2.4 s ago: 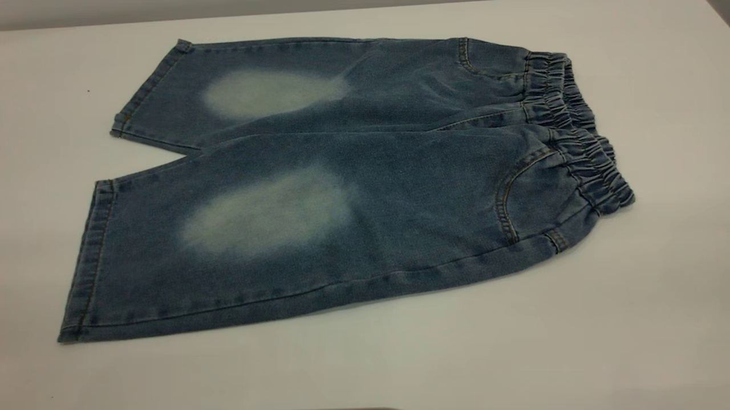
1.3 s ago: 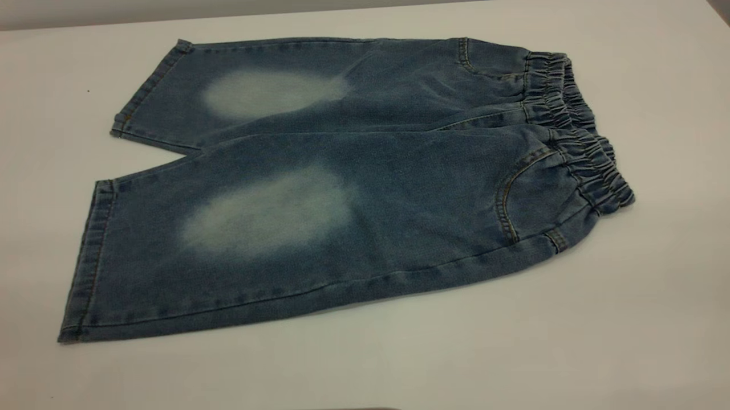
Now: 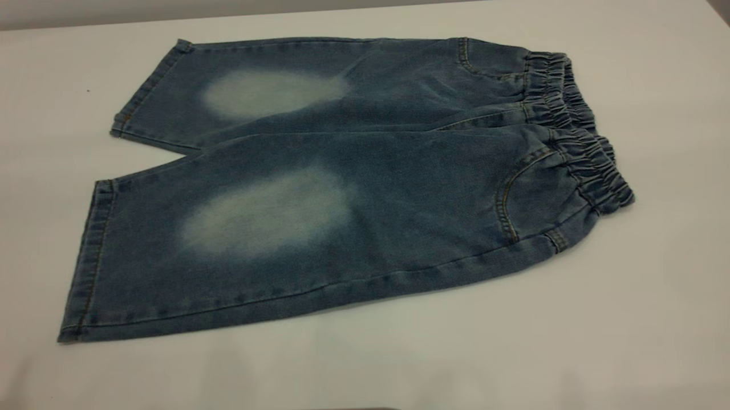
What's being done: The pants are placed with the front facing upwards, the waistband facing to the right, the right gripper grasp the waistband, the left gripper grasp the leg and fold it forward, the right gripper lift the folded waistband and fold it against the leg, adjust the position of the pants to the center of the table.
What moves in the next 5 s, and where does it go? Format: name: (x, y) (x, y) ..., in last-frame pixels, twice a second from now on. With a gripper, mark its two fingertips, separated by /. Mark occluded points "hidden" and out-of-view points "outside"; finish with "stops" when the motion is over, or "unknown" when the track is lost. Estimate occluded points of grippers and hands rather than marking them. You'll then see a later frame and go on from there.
robot's right gripper: outside (715, 5)/outside (602, 111)/(646, 143) (582, 179)/(624, 207) (595, 179)/(631, 209) (561, 165)/(584, 194) (573, 114)/(583, 143) (580, 124)/(592, 154) (592, 150)/(610, 176) (577, 143)/(590, 168) (571, 165)/(573, 168)

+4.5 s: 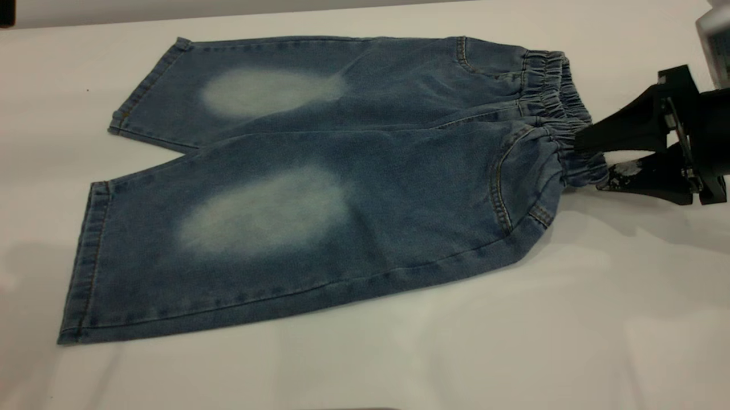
blue denim pants: (322, 173) (319, 173) (319, 173) (319, 173) (319, 173) (319, 173) (319, 172) (330, 153) (325, 117) (341, 94) (352, 71)
robot's left gripper: outside outside outside/(26, 161) outside/(40, 242) (15, 307)/(74, 296) (51, 312)/(105, 305) (76, 303)/(87, 302) (96, 217)/(100, 216) (114, 60)/(118, 59) outside outside
robot's right gripper: (576, 145)/(589, 169) (571, 165)/(572, 168) (571, 170)/(572, 171) (570, 170)/(572, 172) (570, 170)/(571, 172) (570, 170)/(571, 172) (570, 170)/(571, 172) (562, 150)/(563, 152) (570, 83)/(571, 85) (584, 20)/(586, 22) (586, 1)/(587, 3)

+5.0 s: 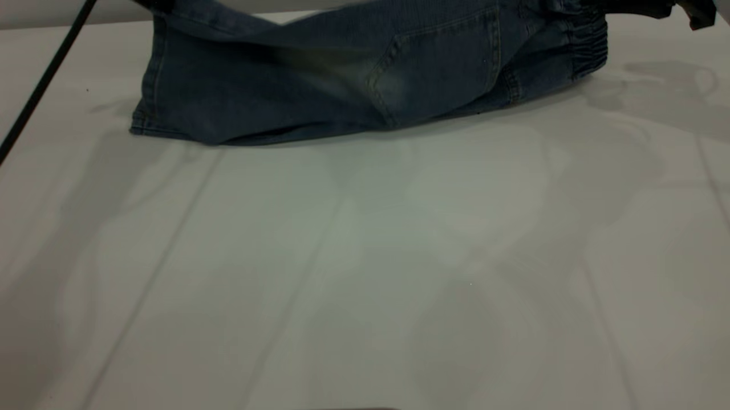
blue denim pants: (352, 71) (351, 63) (352, 70) (351, 72) (350, 72) (328, 71) (321, 70) (317, 66) (305, 74) (308, 78) (313, 77)
robot's left gripper: outside outside outside outside outside outside (276, 33)/(314, 45) (281, 29)/(319, 40) (289, 54)/(325, 64) (308, 65)/(344, 75) (299, 29)/(336, 44)
robot's right gripper: (586, 1)/(587, 3) (576, 10)/(578, 11) outside/(597, 23) (575, 33)/(598, 67) (562, 46)/(587, 78) (537, 33)/(547, 59) (507, 37)/(518, 55) (521, 21)/(524, 24) outside outside outside

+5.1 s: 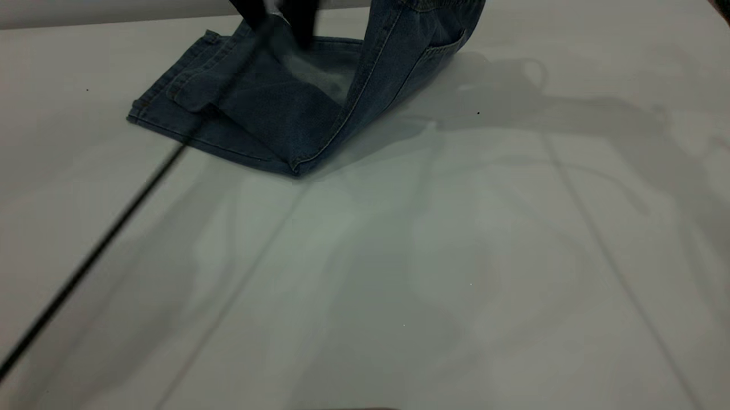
blue denim pants: (314, 77) (305, 82) (293, 86) (281, 90) (270, 93) (266, 93) (262, 92) (262, 92) (262, 92) (282, 99) (306, 102)
robot's left gripper: (279, 4)/(317, 19) (198, 20)/(236, 32) (212, 71)/(248, 82) (195, 18)/(234, 29) outside outside outside outside (232, 83)/(241, 107) (283, 101)/(314, 118) (300, 83)/(335, 100)
robot's right gripper: outside outside outside outside (271, 12)/(279, 15) (204, 2)/(251, 25) (241, 18)/(277, 36) (361, 45)/(399, 56) (383, 5)/(427, 20) outside/(426, 14) outside/(430, 3)

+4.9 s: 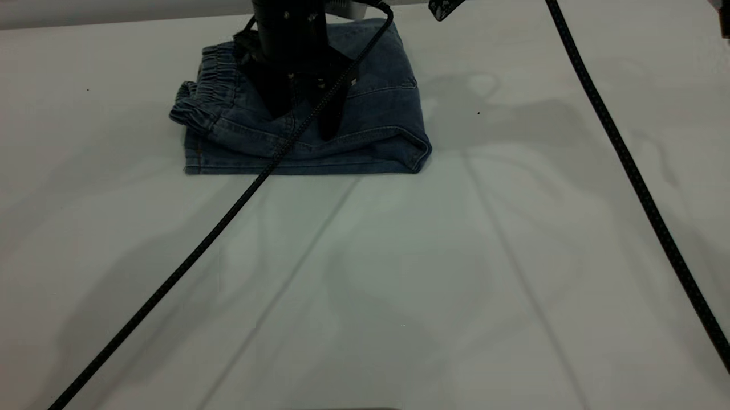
robot's left gripper: (306, 102)/(342, 116) outside outside outside outside outside outside outside outside outside outside
robot's right gripper: outside/(427, 8) outside outside outside stops

